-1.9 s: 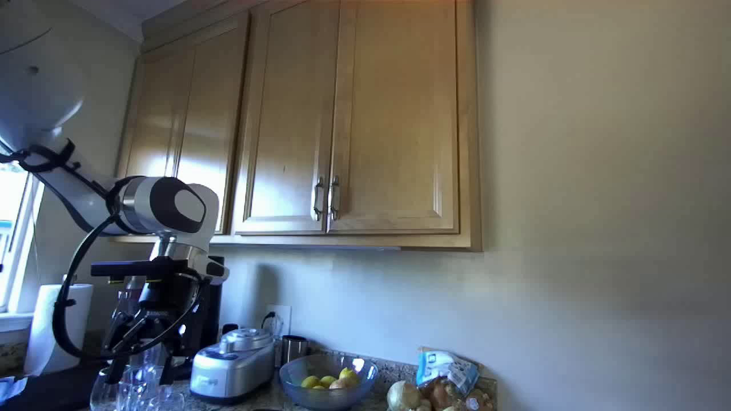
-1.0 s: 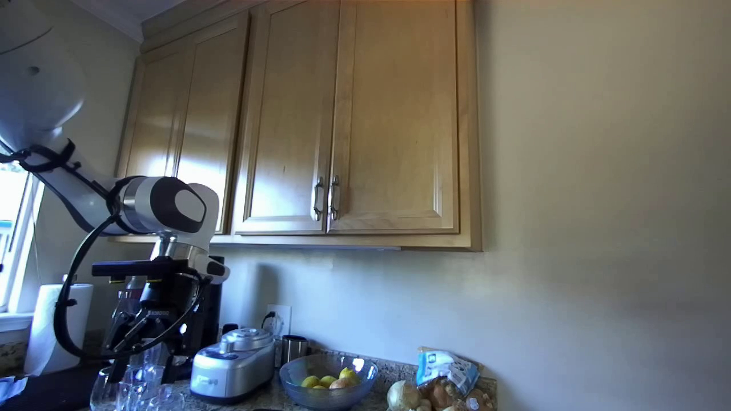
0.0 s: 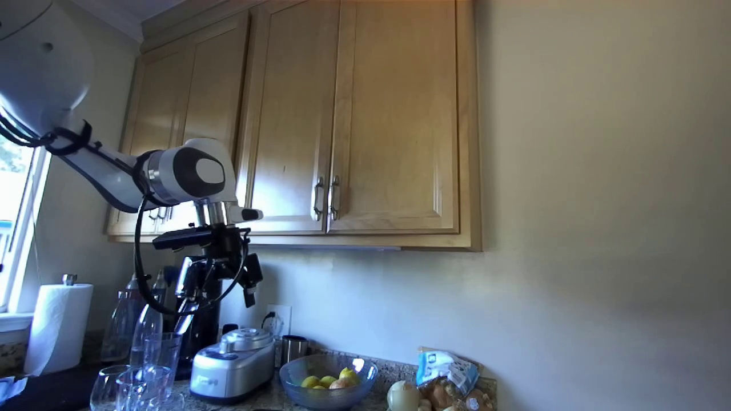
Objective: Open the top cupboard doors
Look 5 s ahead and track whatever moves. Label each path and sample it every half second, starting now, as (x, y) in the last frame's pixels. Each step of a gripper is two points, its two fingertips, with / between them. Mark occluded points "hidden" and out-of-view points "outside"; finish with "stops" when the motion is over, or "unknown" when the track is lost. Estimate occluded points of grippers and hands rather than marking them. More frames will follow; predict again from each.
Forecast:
gripper: (249, 307)/(215, 310) (273, 269)/(243, 272) (285, 248)/(257, 252) (289, 243)/(261, 247) (313, 209)/(286, 213) (337, 197)/(311, 202) (347, 202)/(322, 205) (346, 199)/(327, 200) (336, 200)/(329, 200) (336, 199)/(332, 200) (331, 196)/(326, 197)

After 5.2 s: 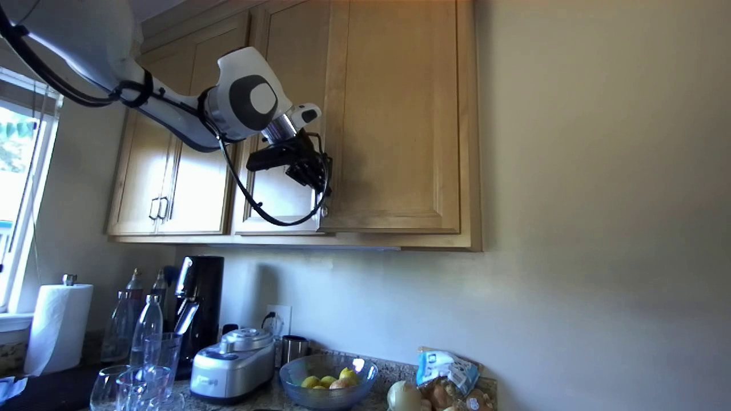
gripper: (329, 194)/(324, 194) (325, 187)/(320, 188) (327, 177)/(321, 179) (348, 169)/(326, 182) (352, 170)/(321, 187) (344, 180)/(311, 189) (253, 187)/(217, 189) (259, 211)/(226, 213) (298, 220)/(270, 224) (309, 216)/(282, 221) (312, 211)/(286, 220)

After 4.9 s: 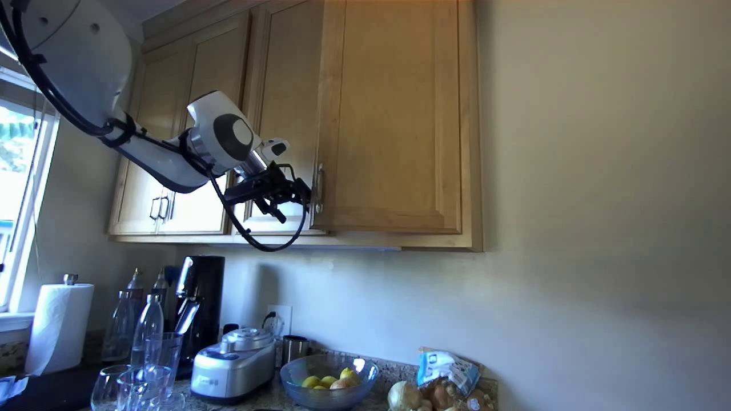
gripper: (311, 213)/(285, 221) (340, 193)/(315, 208) (363, 178)/(339, 201) (367, 170)/(343, 200) (326, 197)/(298, 216) (302, 208)/(276, 219) (317, 202)/(293, 208) (320, 203)/(297, 205) (325, 201)/(306, 202) (319, 200)/(311, 200) (319, 202)/(315, 202)

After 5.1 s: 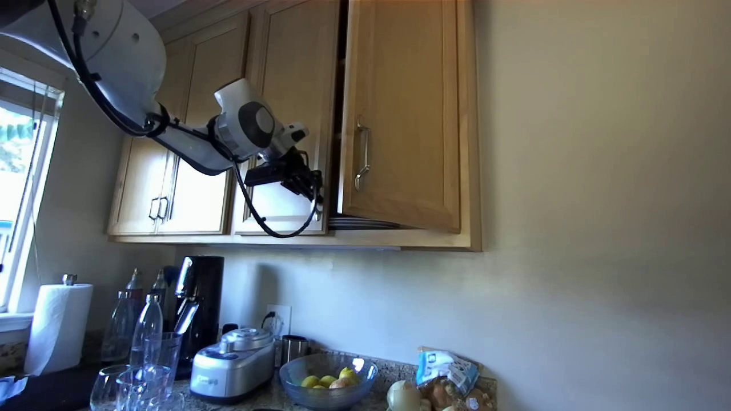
wooden cupboard door with metal handle: (291, 116) (286, 115) (271, 111) (248, 110) (238, 110) (235, 110) (233, 110) stops
gripper: (319, 202)/(315, 202) (306, 199)/(302, 200) (275, 193)/(270, 193) (220, 187)/(204, 189) (200, 190)/(160, 188) (200, 172)/(156, 167) (180, 162)/(137, 154) (202, 188)/(168, 182) (237, 185)/(209, 181) (278, 187)/(249, 183) (281, 199)/(251, 194)

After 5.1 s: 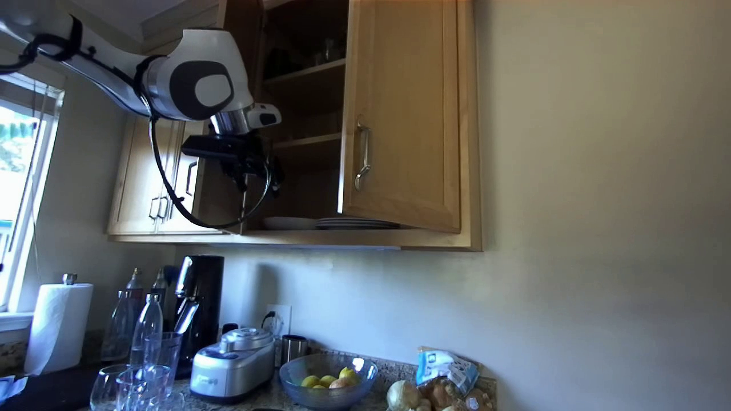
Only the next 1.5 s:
wooden cupboard door with metal handle: (228, 110) (211, 110) (194, 111) (185, 112)
gripper: (275, 197)/(245, 192) (241, 194)/(208, 187) (241, 207)/(210, 201) (259, 258)/(233, 255)

